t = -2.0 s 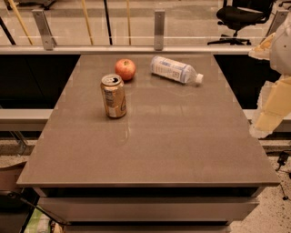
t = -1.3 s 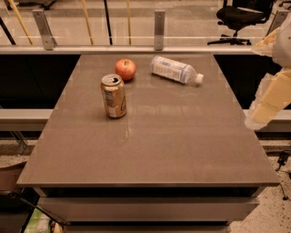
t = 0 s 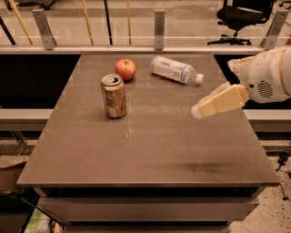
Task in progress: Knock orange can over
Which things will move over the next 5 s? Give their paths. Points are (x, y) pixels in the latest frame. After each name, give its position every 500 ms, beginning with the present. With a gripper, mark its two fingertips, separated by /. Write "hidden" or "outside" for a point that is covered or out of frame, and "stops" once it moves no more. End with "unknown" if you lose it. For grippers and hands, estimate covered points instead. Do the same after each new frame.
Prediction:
robot gripper: (193, 112)/(230, 63) (192, 110)/(230, 61) (189, 107)/(227, 60) (171, 106)/(210, 60) (153, 108)/(191, 61) (141, 108)/(175, 63) (130, 107)/(159, 65) (119, 108)/(146, 67) (109, 109)/(134, 68) (101, 109)/(125, 71) (98, 110)/(122, 76)

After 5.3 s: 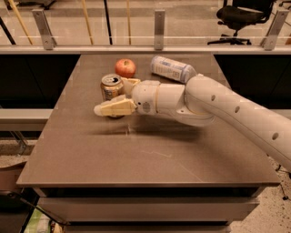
orange can: (114, 96) (112, 98) (110, 98) (113, 96) (123, 88) (132, 82) (140, 80) (145, 84) (148, 88) (150, 93) (151, 98)
robot gripper: (95, 111)/(120, 79) (96, 104)/(111, 84) (96, 101)/(107, 86) (99, 98)/(110, 84) (108, 91)/(119, 76) (117, 85)/(128, 70) (124, 83)/(134, 68) (129, 88)/(138, 73) (133, 94)/(141, 78) (135, 100)/(142, 85) (137, 107)/(143, 91)

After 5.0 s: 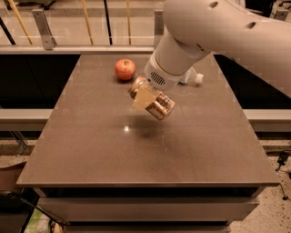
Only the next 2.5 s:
orange can: (151, 98) (153, 96) (152, 100) (149, 107) (148, 110) (148, 110)
robot gripper: (137, 107)/(143, 91) (140, 106)/(145, 90) (140, 110)/(144, 94) (139, 118)/(143, 101) (138, 121)/(142, 105) (138, 121)/(142, 105)

